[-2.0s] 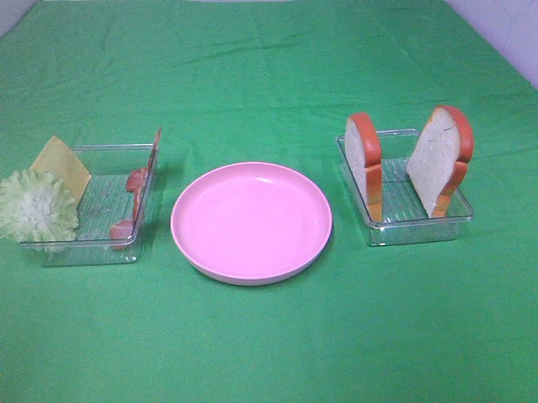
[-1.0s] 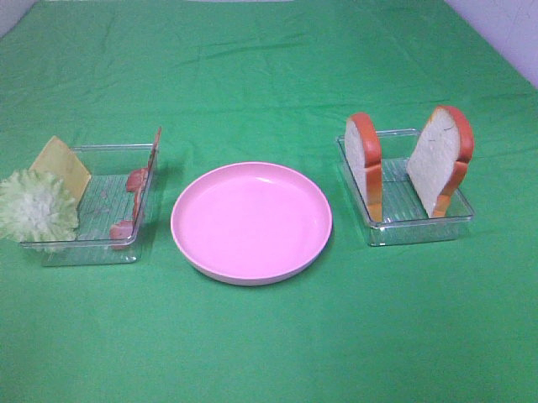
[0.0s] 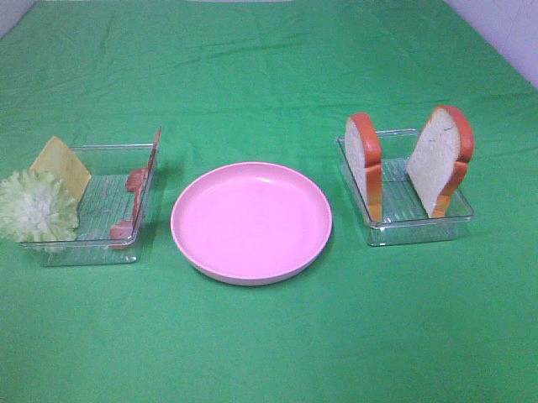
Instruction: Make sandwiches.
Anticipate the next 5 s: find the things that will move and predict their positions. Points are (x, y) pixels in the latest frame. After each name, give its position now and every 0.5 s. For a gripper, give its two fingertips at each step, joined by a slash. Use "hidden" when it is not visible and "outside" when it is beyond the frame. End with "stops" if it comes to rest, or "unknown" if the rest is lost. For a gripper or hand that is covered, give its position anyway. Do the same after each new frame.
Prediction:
white bread slice: (363, 166) (363, 166) (363, 166) (363, 166) (363, 166) (363, 166) (363, 166) (363, 166) (366, 167) (365, 135) (332, 116)
right black gripper: outside outside outside outside (489, 52)/(526, 53) (387, 66)/(449, 65) (348, 119)/(407, 115) (340, 147)/(388, 143) (353, 154)/(384, 148) (358, 119)/(385, 111) (331, 92)/(359, 88)

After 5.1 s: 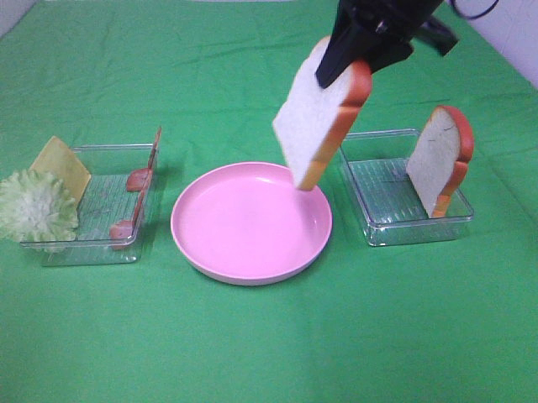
white bread slice: (321, 113) (245, 144) (230, 192) (237, 202) (247, 205) (257, 208) (259, 219) stops
right black gripper: (322, 86)/(350, 84) (251, 119)/(270, 128) (238, 169)/(256, 180) (244, 177)/(272, 188) (253, 179)/(292, 190) (262, 181)/(311, 191) (308, 147)/(360, 144) (359, 74)/(425, 70) outside outside outside

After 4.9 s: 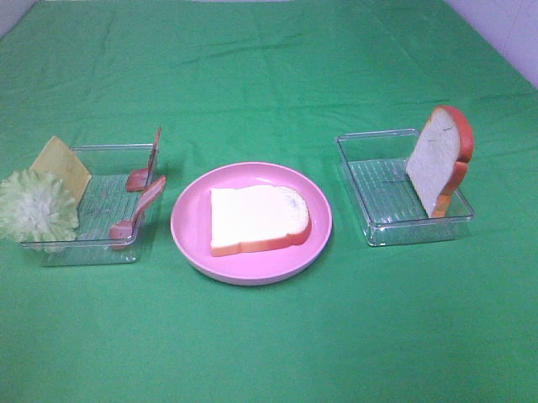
left black gripper: outside outside outside outside outside outside (18, 182)/(0, 193) (35, 195)/(1, 205) (39, 199)/(6, 206) (29, 196)/(14, 200) (25, 193)/(21, 194)

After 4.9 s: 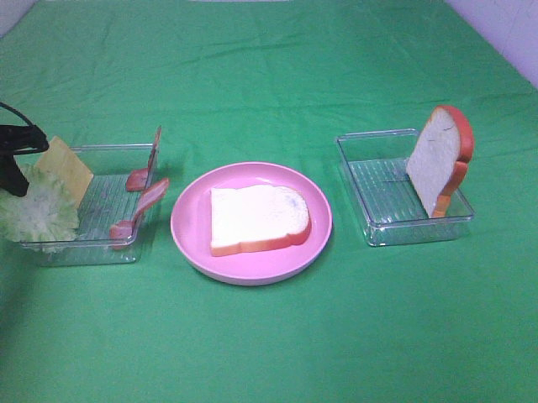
green lettuce leaf: (37, 207) (39, 189) (66, 134) (151, 96) (237, 57) (289, 144) (276, 181) (264, 196) (255, 202) (252, 206) (251, 207)
left black gripper: (24, 196)/(19, 196) (35, 173)/(31, 174) (64, 115)/(60, 118) (147, 74)/(143, 79) (231, 34)/(227, 40) (290, 122)/(285, 128) (271, 167)/(266, 171) (253, 181)/(248, 185) (253, 177)/(233, 185) (268, 151)/(220, 165) (251, 108)/(200, 119)

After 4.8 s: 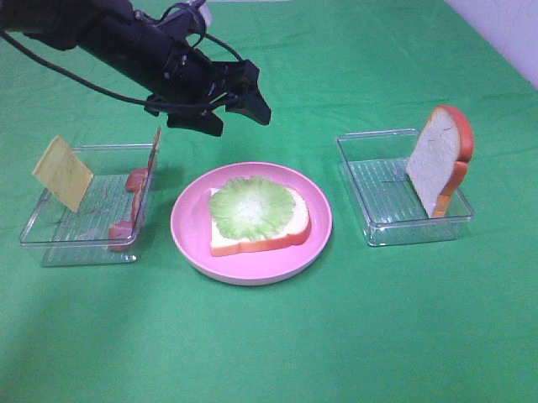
bacon strip: (147, 164) (147, 164) (147, 164) (147, 164) (147, 164) (147, 164) (147, 164) (153, 150) (161, 134) (236, 124) (315, 160)
left black gripper: (267, 123)/(219, 134) (226, 87)/(170, 97) (196, 117)/(137, 120) (178, 142)/(119, 140) (183, 149)/(129, 150) (177, 153)/(140, 154) (167, 152)/(153, 152) (169, 133)/(161, 133) (173, 111)/(167, 111) (249, 96)/(243, 98) (318, 133)/(312, 134)

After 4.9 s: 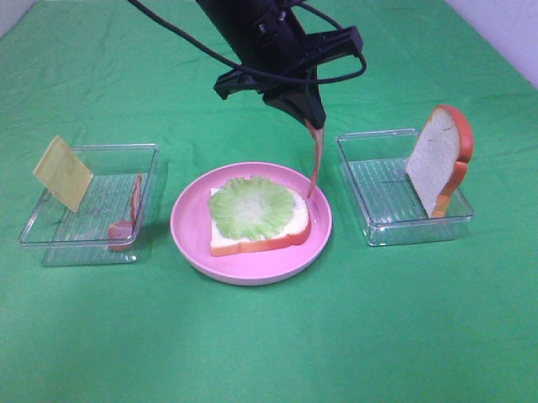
bacon strip: (317, 156) (302, 188) (277, 188) (268, 193) (265, 199) stops
left black gripper: (322, 127)/(316, 128) (289, 172)/(283, 172) (255, 169)/(250, 169) (256, 168)/(234, 166) (265, 160)/(223, 155) (252, 108)/(204, 103) (216, 103)/(159, 101) (152, 162)/(88, 160) (141, 193)/(79, 188) (153, 204)/(99, 200) (147, 206)/(115, 203)

